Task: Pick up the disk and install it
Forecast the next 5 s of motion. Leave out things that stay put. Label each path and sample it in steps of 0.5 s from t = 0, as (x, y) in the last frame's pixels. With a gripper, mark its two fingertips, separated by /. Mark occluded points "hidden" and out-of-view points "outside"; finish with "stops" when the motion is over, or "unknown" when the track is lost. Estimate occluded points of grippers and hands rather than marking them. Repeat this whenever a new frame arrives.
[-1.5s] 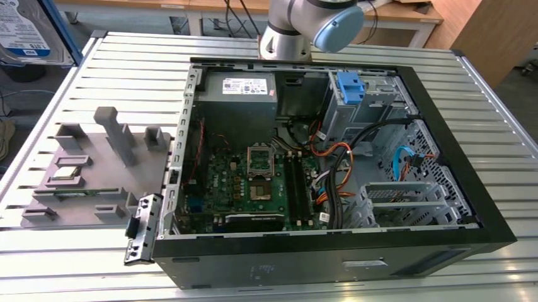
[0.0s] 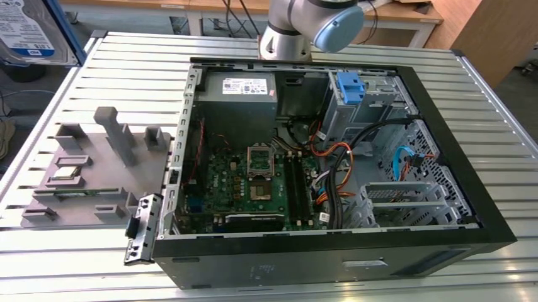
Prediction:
hard disk in blue caddy: (13, 13) (19, 13) (23, 13) (28, 13) (33, 13) (36, 13) (40, 13) (45, 13) (51, 13) (56, 13) (62, 13)

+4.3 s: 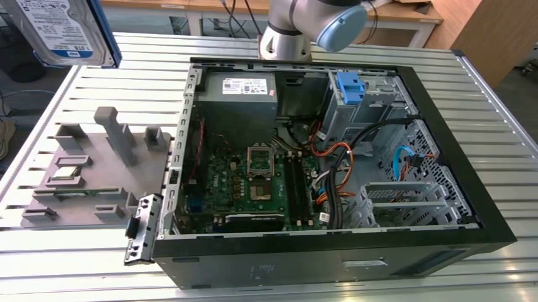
hard disk in blue caddy: (55, 13) (60, 13) (66, 13) (72, 13) (78, 13) (84, 14) (92, 14) (100, 14) (108, 14) (114, 14) (120, 14)

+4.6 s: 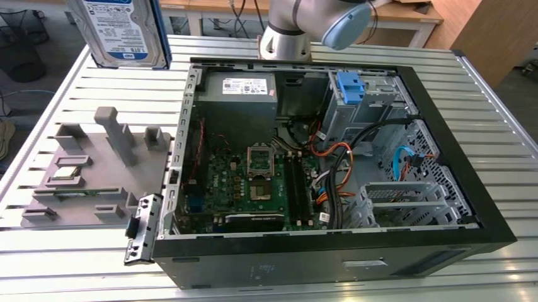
hard disk in blue caddy: (115, 14) (122, 14) (128, 14) (135, 14) (141, 15) (148, 15) (154, 15) (161, 15) (168, 15) (176, 15) (182, 15)

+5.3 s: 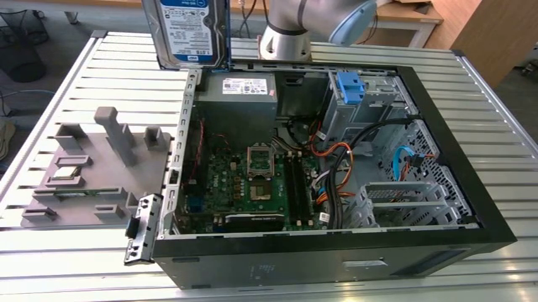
hard disk in blue caddy: (186, 15) (194, 16) (202, 16) (209, 16) (216, 16) (223, 16) (230, 17) (237, 17) (243, 17) (250, 17) (258, 17)
gripper: outside outside outside outside outside outside outside/(234, 0) outside/(241, 0) outside/(249, 1) outside/(256, 1) outside/(263, 1)

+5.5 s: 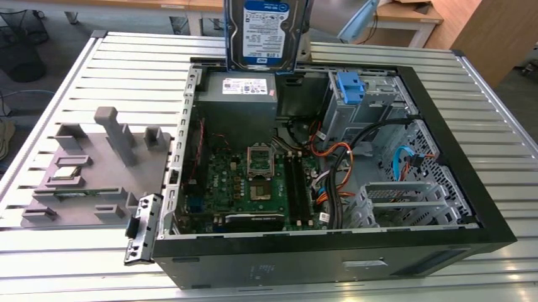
hard disk in blue caddy: (266, 17) (272, 17) (278, 18) (285, 18) (291, 18) (298, 18) (302, 18) (304, 19) (305, 20) stops
gripper: outside/(270, 2) outside/(277, 2) outside/(284, 2) outside/(291, 3) outside/(298, 3) outside/(305, 3) outside/(311, 4) outside/(312, 4) outside/(312, 5) stops

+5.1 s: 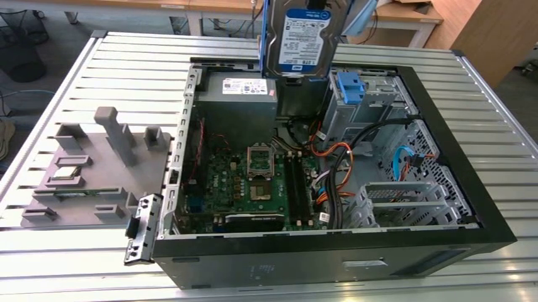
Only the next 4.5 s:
hard disk in blue caddy: (306, 23) (307, 26) (307, 30) (308, 33) (310, 36) (310, 39) (311, 43) (312, 47) (312, 51) (314, 55)
gripper: outside/(313, 9) (311, 1)/(314, 11) (312, 4)/(315, 15) (314, 7)/(317, 18) (315, 10)/(318, 21) (315, 13)/(319, 24) (317, 18)/(321, 30) (318, 21)/(322, 34) (319, 24)/(323, 37) (321, 27)/(324, 40)

